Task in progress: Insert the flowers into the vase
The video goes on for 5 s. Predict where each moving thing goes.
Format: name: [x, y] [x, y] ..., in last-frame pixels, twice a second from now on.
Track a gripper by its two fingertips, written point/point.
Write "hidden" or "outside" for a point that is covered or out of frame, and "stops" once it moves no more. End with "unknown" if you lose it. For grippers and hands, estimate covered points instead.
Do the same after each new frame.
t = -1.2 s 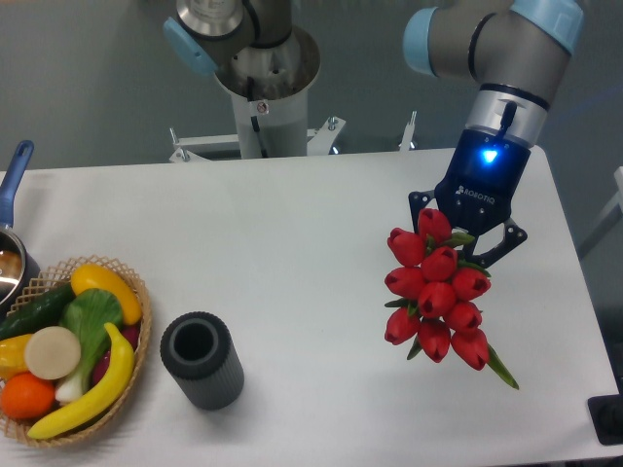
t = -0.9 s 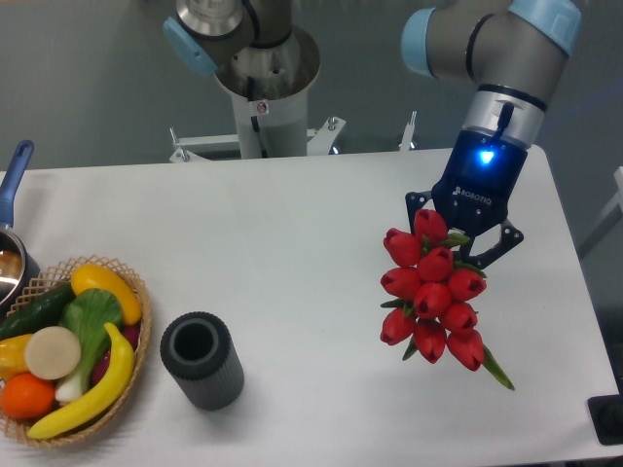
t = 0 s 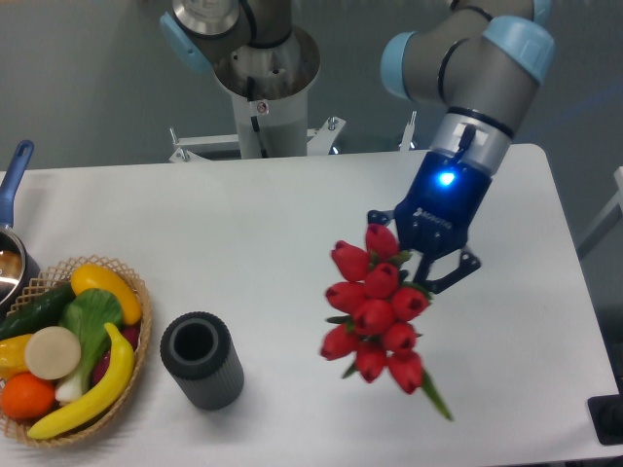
red tulip bouquet: [378, 306] [270, 272] [167, 224] [102, 234] [114, 275] [134, 312] [153, 319] [169, 328] [174, 342] stops
gripper: [406, 317]/[384, 306] [299, 304]/[281, 287] [197, 269]/[184, 249] [124, 278]/[116, 257] [135, 312]/[127, 291] [154, 340]/[145, 319] [178, 340]/[169, 320] [191, 357]/[174, 321] [219, 371]/[190, 315] [279, 360]/[241, 312] [419, 343]/[368, 312]

